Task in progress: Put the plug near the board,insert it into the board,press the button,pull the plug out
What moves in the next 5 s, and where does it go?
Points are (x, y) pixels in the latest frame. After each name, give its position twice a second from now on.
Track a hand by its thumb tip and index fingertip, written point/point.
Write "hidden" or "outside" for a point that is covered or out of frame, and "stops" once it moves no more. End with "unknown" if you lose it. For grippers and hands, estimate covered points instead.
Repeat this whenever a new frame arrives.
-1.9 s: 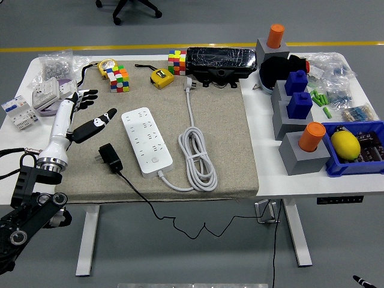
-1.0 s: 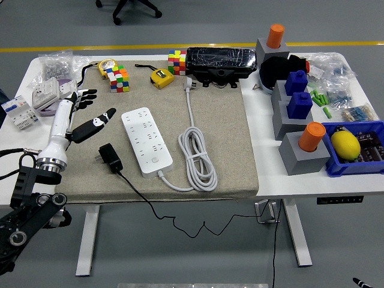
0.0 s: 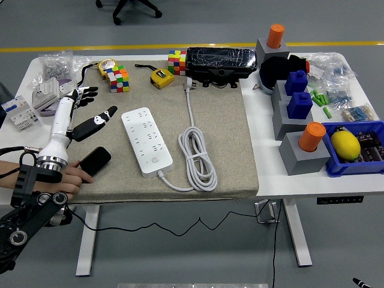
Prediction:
black power adapter plug: (95, 161) (97, 146) (97, 146) (97, 146) (97, 146) (96, 144) (111, 138) (122, 137) (124, 139) stops
left robot hand: (116, 107)/(98, 88) (116, 108)/(98, 89) (123, 122)/(105, 98) (119, 144)/(102, 115) (113, 155)/(100, 132) (108, 152)/(98, 133) (120, 147)/(112, 128) (131, 146)/(123, 125) (132, 148)/(125, 127) (132, 150)/(124, 129) (139, 145)/(125, 116)
human hand: (80, 162)/(93, 181) (81, 145)/(86, 156) (59, 137)/(65, 147) outside outside outside (1, 131)/(7, 140) (1, 131)/(7, 140) (1, 131)/(7, 140) (1, 131)/(7, 140) (42, 101)/(52, 111)

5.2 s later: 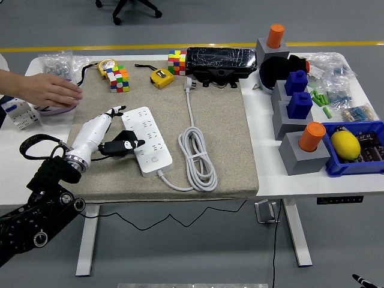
black power adapter plug: (123, 142) (124, 143) (124, 142) (130, 139) (132, 138) (130, 137) stops
left robot hand: (144, 142)/(125, 107) (145, 149)/(127, 119) (145, 150)/(128, 128) (155, 148)/(144, 129) (165, 146)/(154, 128) (173, 138)/(164, 118) (181, 166)/(172, 144) (174, 176)/(164, 154) (170, 178)/(160, 158) (176, 156)/(166, 139) (168, 138)/(160, 130)
human hand: (70, 81)/(82, 91) (111, 101)/(129, 108) (120, 105)/(139, 112) stops

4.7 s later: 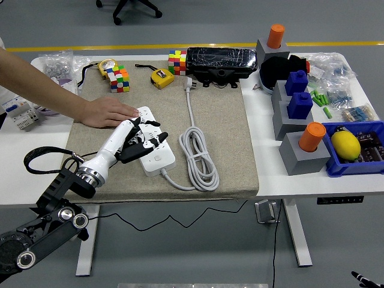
left robot hand: (167, 134)/(160, 125) (169, 141)/(161, 134) (168, 161)/(158, 148) (169, 174)/(157, 157) (170, 177)/(158, 157) (170, 168)/(158, 147) (166, 140)/(153, 120) (151, 138)/(137, 117) (142, 146)/(131, 125) (141, 144)/(132, 125) (134, 143)/(125, 124)

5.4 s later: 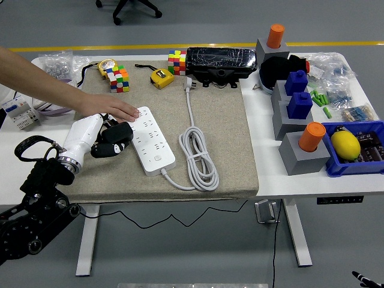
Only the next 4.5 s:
black power adapter plug: (118, 134) (111, 146) (108, 150) stops
left robot hand: (127, 143)/(118, 124) (121, 155)/(110, 136) (127, 145)/(112, 123) (116, 93)/(95, 70) (106, 81)/(88, 62) (106, 79)/(90, 62) (106, 86)/(91, 69) (103, 92)/(89, 78) (102, 97)/(89, 83) (102, 98)/(91, 86)
right robot hand: (354, 287)/(352, 272) (354, 287)/(352, 272) (354, 287)/(352, 272) (355, 287)/(353, 271) (356, 287)/(355, 266) (357, 287)/(355, 266) (356, 287)/(355, 271) (356, 287)/(354, 277) (354, 287)/(352, 279) (352, 287)/(350, 281)
human hand: (119, 104)/(139, 112) (26, 22)/(31, 29) outside outside outside outside outside outside outside outside

